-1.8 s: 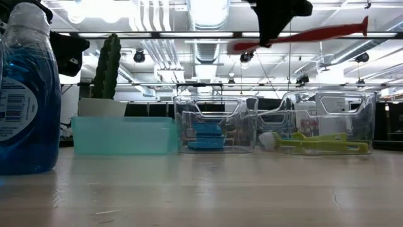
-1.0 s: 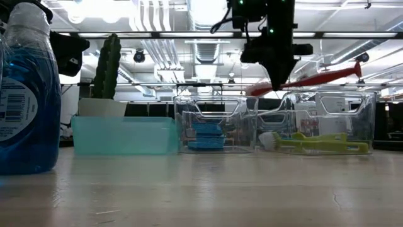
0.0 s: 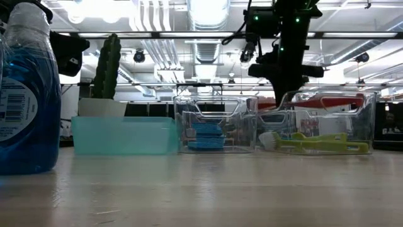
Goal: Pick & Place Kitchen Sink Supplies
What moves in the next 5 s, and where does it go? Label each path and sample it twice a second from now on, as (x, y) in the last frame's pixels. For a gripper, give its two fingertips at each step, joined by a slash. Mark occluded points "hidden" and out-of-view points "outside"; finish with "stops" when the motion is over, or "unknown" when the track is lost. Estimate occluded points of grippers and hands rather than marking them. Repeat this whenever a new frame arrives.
red dish brush: (310, 103) (314, 114) (316, 121) (317, 125) stops
robot's right gripper: (279, 106)/(281, 106) (284, 117)/(286, 117) (286, 125)/(288, 124) (281, 125)/(287, 125) (273, 109)/(281, 109) (273, 88)/(274, 89) (266, 56)/(266, 56) (295, 42)/(295, 42) (309, 52)/(309, 52) (318, 41)/(318, 41) (336, 45)/(336, 45)

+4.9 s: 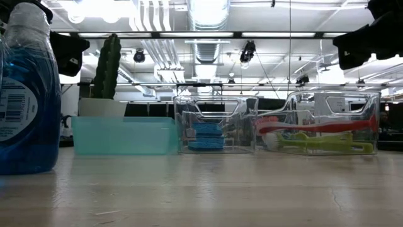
robot's left gripper: (87, 44)/(87, 44) (87, 44)/(87, 44) (87, 44)/(87, 44) (89, 43)/(89, 43) (90, 9)/(90, 9) outside (119, 6)/outside outside outside outside (52, 9)/outside
robot's right gripper: (333, 43)/(333, 43) (340, 56)/(340, 56) (340, 60)/(340, 60) stops

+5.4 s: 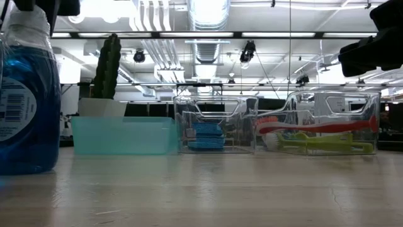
blue dish soap bottle: (26, 95) (25, 94) (24, 94) (42, 85) (75, 80) (109, 69) (132, 68) (143, 80) (150, 93) (154, 109) (155, 119)
robot's left gripper: (56, 13)/outside (49, 25)/outside (49, 20)/outside (65, 18)/outside (90, 28)/(87, 13) (117, 25)/(117, 14) (134, 37)/(136, 31) (139, 57)/(143, 54) (144, 69)/(149, 66) (152, 86)/(157, 83) (153, 96)/(158, 94)

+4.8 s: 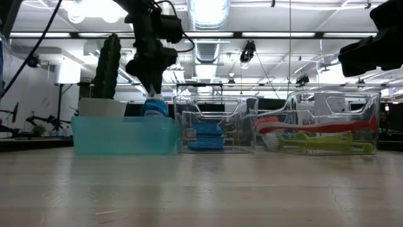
robot's left gripper: (153, 93)/(158, 91) (154, 96)/(159, 94) (154, 96)/(159, 93) (151, 93)/(158, 89) (147, 72)/(153, 67) (141, 19)/(143, 2) outside outside outside outside outside

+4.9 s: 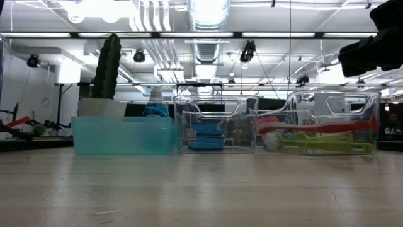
blue Dawn soap bottle: (1, 76) (1, 66) (5, 66) (34, 69) (94, 52) (127, 49) (144, 56) (150, 76) (153, 94) (154, 104) (155, 113)
robot's left gripper: outside outside outside outside outside (144, 0)/outside (152, 28)/(153, 23) (155, 49)/(156, 46) (158, 70)/(159, 68) (154, 81)/(156, 78) (154, 88)/(156, 85)

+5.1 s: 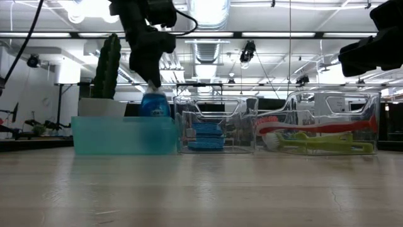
robot's left gripper: (158, 86)/(160, 83) (159, 85)/(161, 82) (158, 86)/(160, 83) (156, 88)/(160, 83) (152, 69)/(156, 63) (125, 38)/(127, 22) (64, 1)/outside outside outside outside outside

